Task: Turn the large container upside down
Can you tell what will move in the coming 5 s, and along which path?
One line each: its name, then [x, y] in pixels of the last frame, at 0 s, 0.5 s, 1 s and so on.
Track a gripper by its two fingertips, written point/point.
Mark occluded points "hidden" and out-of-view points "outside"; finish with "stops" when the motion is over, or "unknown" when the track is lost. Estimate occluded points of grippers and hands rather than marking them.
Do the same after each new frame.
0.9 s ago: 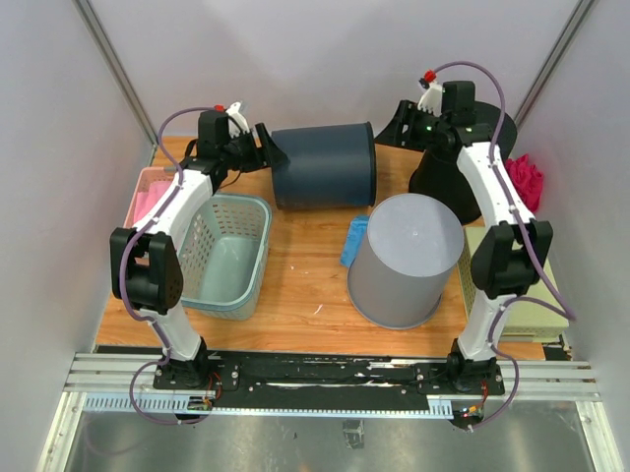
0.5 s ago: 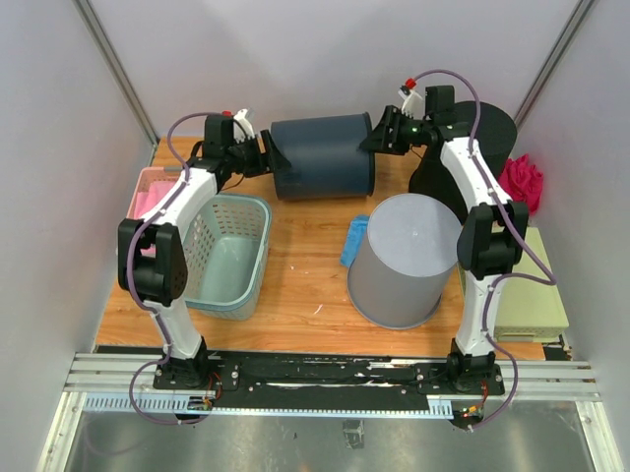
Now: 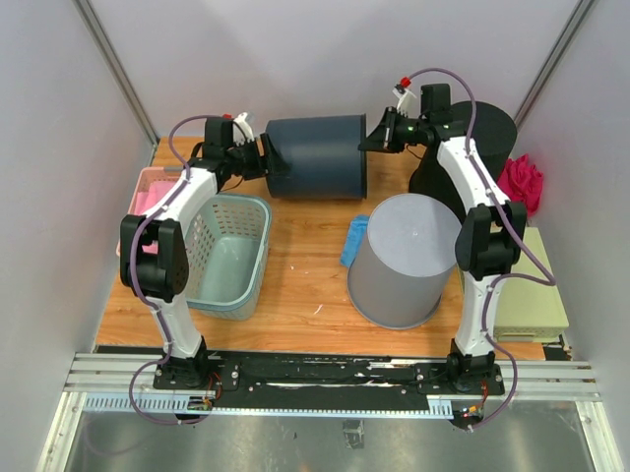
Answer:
large dark blue bin: [318, 157] [366, 154] [358, 162] [354, 158] stops
mint green perforated basket: [222, 256] [222, 256] [222, 256] [222, 256] [226, 255] [269, 237] [299, 250] [289, 249] [281, 246] [278, 244] [277, 239]
robot's left gripper: [271, 173]/[288, 168] [259, 160]/[284, 156] [230, 178]/[260, 173] [229, 219]/[262, 215] [259, 254]/[274, 254] [296, 227]/[299, 227] [301, 230]/[302, 229] [266, 221]/[288, 213] [247, 218]/[279, 219] [249, 222]/[265, 223] [254, 218]/[265, 218]
robot's right gripper: [359, 147]/[360, 147] [368, 129]/[369, 128] [335, 145]/[336, 144] [312, 157]/[331, 141] [354, 156]/[380, 140] [398, 168]/[428, 158] [415, 173]/[446, 165] [416, 176]/[447, 168] [413, 177]/[444, 170] stops

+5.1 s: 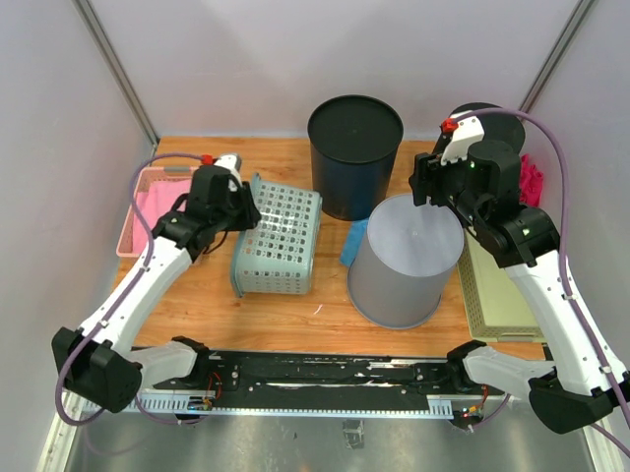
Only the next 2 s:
mint green perforated basket: [277, 238] [301, 245] [293, 253] [288, 254] [287, 254]
robot's left gripper: [249, 215]/[259, 214] [261, 232]/[267, 228] [224, 232]/[253, 222] [207, 186]/[239, 177] [214, 180]/[244, 174]
robot's right gripper: [412, 178]/[442, 171] [414, 180]/[445, 173] [416, 182]/[447, 174] [439, 176]/[471, 177] [473, 186]/[503, 199]

